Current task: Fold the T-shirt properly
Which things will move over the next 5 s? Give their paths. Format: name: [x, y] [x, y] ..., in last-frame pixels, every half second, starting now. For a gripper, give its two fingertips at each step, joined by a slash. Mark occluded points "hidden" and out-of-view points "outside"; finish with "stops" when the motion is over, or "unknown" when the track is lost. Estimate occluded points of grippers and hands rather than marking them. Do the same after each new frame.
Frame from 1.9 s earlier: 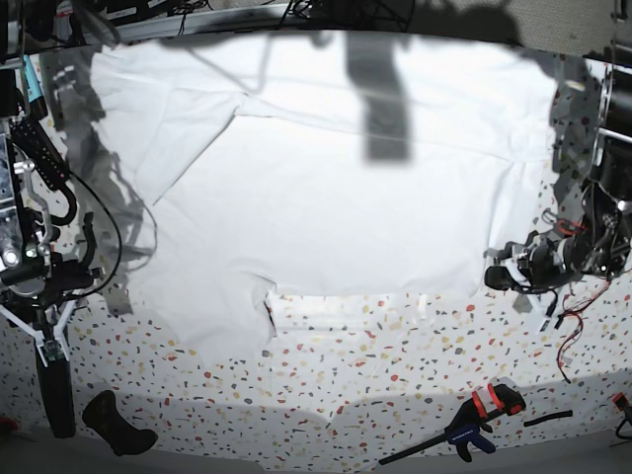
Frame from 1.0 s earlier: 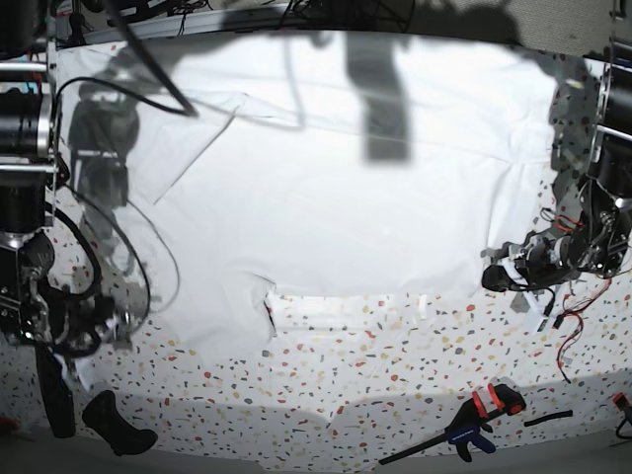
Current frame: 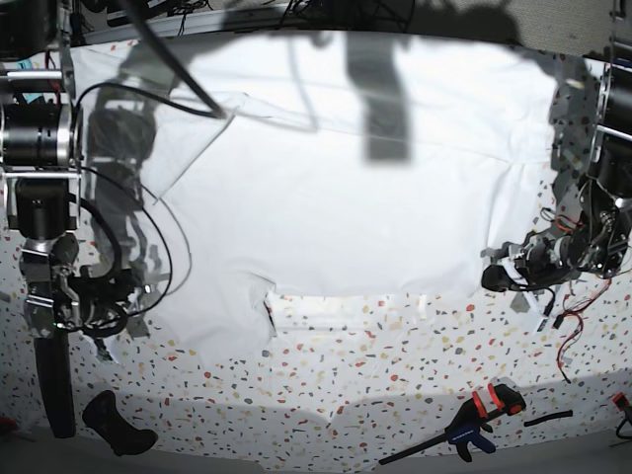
white T-shirt: [320, 175] [320, 175] [315, 198] [307, 212] [300, 226] [294, 209] [290, 192] [286, 187] stops
robot's left gripper: [481, 282]/[479, 282] [481, 282]/[479, 282] [486, 298]/[484, 297] [485, 334]/[484, 333] [480, 315]/[478, 314] [502, 285]/[500, 284] [498, 228]/[496, 227] [498, 199]/[496, 197] [502, 187]/[494, 181] [514, 194]/[496, 181] [494, 195]/[477, 183]
robot's right gripper: [143, 302]/[123, 307] [151, 286]/[135, 290] [142, 342]/[141, 343] [116, 375]/[114, 375] [95, 359]/[94, 359] [82, 326]/[81, 328] [59, 289]/[57, 290] [71, 227]/[70, 228] [103, 213]/[91, 226] [100, 300]/[83, 317] [112, 320]/[96, 320]

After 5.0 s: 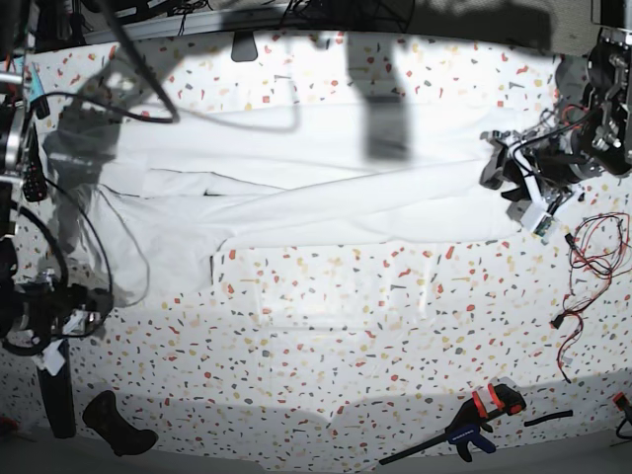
white T-shirt: [286, 186] [286, 186] [286, 186] [283, 188] [280, 187] [284, 178] [279, 164] [278, 161] [275, 175] stops
robot's left gripper: [494, 195]/[477, 183] [491, 194]/[474, 183] [491, 194]/[474, 183] [493, 194]/[475, 182] [494, 193]/[476, 181] [494, 193]/[476, 181] [494, 194]/[476, 182] [494, 191]/[477, 179] [498, 214]/[482, 202] [493, 235]/[476, 221] [489, 235]/[472, 222]
robot's right gripper: [112, 320]/[96, 320] [103, 305]/[86, 303] [120, 297]/[116, 296] [116, 303]/[115, 303] [92, 274]/[91, 274] [114, 187]/[113, 187] [82, 139]/[81, 140] [94, 157]/[93, 158] [85, 217]/[68, 228] [93, 201]/[79, 214] [76, 234]/[61, 246]

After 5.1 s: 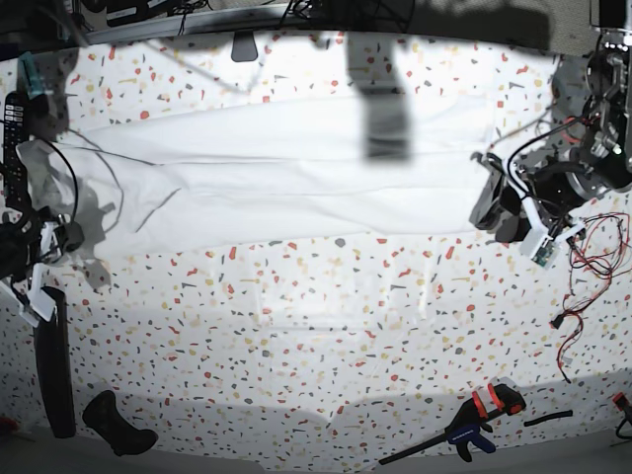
white T-shirt: [271, 175] [273, 175] [283, 180] [306, 197] [322, 204] [333, 204] stops
robot's left gripper: [487, 236]/[470, 223] [439, 218]/[422, 208] [414, 185]/[396, 177] [453, 193]/[437, 186] [497, 234]/[481, 226] [539, 276]/[522, 271] [574, 260]/[554, 252] [582, 227]/[568, 229] [562, 213]/[551, 218] [543, 204]/[533, 208] [541, 214]/[539, 215]
robot's right gripper: [83, 250]/[68, 262] [137, 208]/[122, 221] [171, 195]/[156, 208] [200, 199]/[184, 211] [226, 200]/[209, 210] [236, 211]/[218, 223] [194, 294]/[173, 305] [73, 311]/[53, 313] [66, 315]/[46, 317] stops

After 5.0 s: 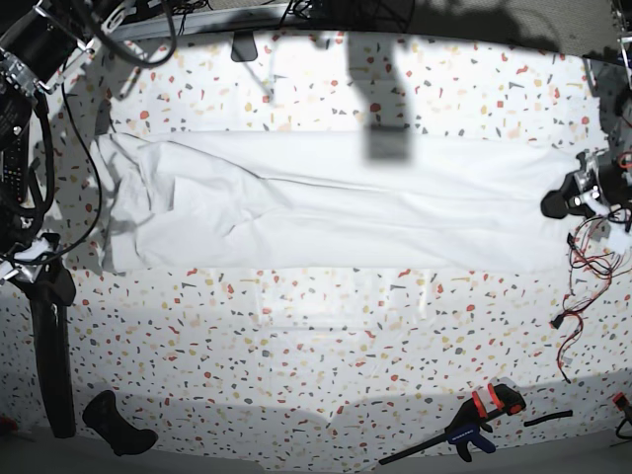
white T-shirt: [332, 201] [325, 205] [279, 205] [270, 204] stops
robot's left gripper: [541, 214]/[539, 215] [501, 247]/[497, 246] [381, 230]/[377, 229] [333, 211]/[329, 209] [318, 219]/[291, 208] [278, 198]/[255, 181] [320, 225]/[306, 215] [322, 190]/[322, 190] [280, 163]/[280, 163] [270, 164]/[269, 164] [287, 203]/[273, 192]
robot's right gripper: [65, 316]/[45, 318] [66, 316]/[45, 318] [67, 318]/[47, 321] [67, 319]/[47, 321] [67, 319]/[47, 321] [66, 318]/[46, 320] [66, 318]/[46, 320] [66, 319]/[46, 321] [67, 315]/[41, 318] [42, 313]/[12, 317] [76, 236]/[59, 228]

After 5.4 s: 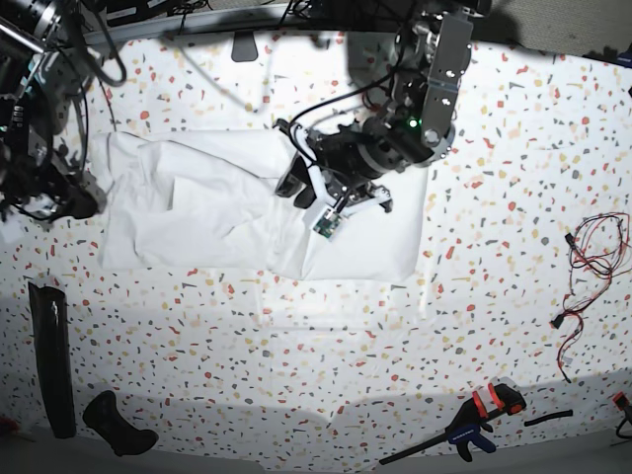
white T-shirt: [267, 203] [270, 203] [276, 203] [292, 223] [312, 225] [342, 230] [371, 224] stops
robot's left gripper: [287, 202]/[273, 191] [289, 197]/[275, 186] [289, 197]/[275, 186] [306, 193]/[292, 181] [455, 226]/[438, 221] [458, 183]/[444, 177] [456, 185]/[442, 180] [455, 185]/[441, 179] [453, 184]/[440, 178] [484, 193]/[470, 186] [476, 250]/[458, 243]
robot's right gripper: [90, 229]/[76, 221] [141, 227]/[123, 224] [148, 233]/[146, 233] [158, 291]/[156, 292] [200, 300]/[198, 300] [260, 323]/[259, 323] [397, 266]/[395, 268] [417, 262]/[406, 268] [451, 299]/[444, 303] [426, 356]/[415, 365] [241, 379]/[229, 384]

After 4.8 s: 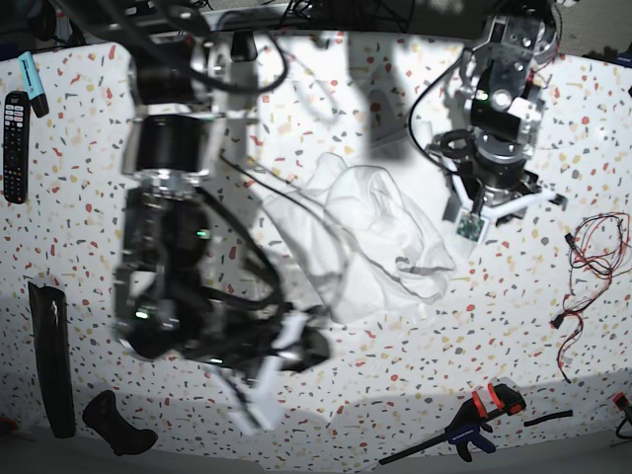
white T-shirt: [372, 227] [372, 227] [372, 227] [372, 227] [372, 227] [372, 227] [372, 227] [371, 226] [379, 236] [384, 236] [383, 228]
robot's left gripper: [487, 225]/[472, 219] [355, 230]/[339, 216] [333, 220]/[304, 196] [378, 218]/[352, 206] [435, 184]/[411, 175] [471, 236]/[442, 231] [368, 200]/[341, 187] [352, 170]/[330, 157] [417, 201]/[397, 188] [458, 238]/[437, 228] [462, 248]/[439, 240]
robot's right gripper: [339, 372]/[328, 380] [138, 345]/[128, 347] [136, 330]/[126, 332] [139, 330]/[129, 332] [140, 331]/[130, 333] [197, 332]/[187, 336] [338, 342]/[328, 349] [360, 365]/[350, 368] [320, 292]/[311, 295] [306, 233]/[298, 239] [318, 190]/[310, 195]

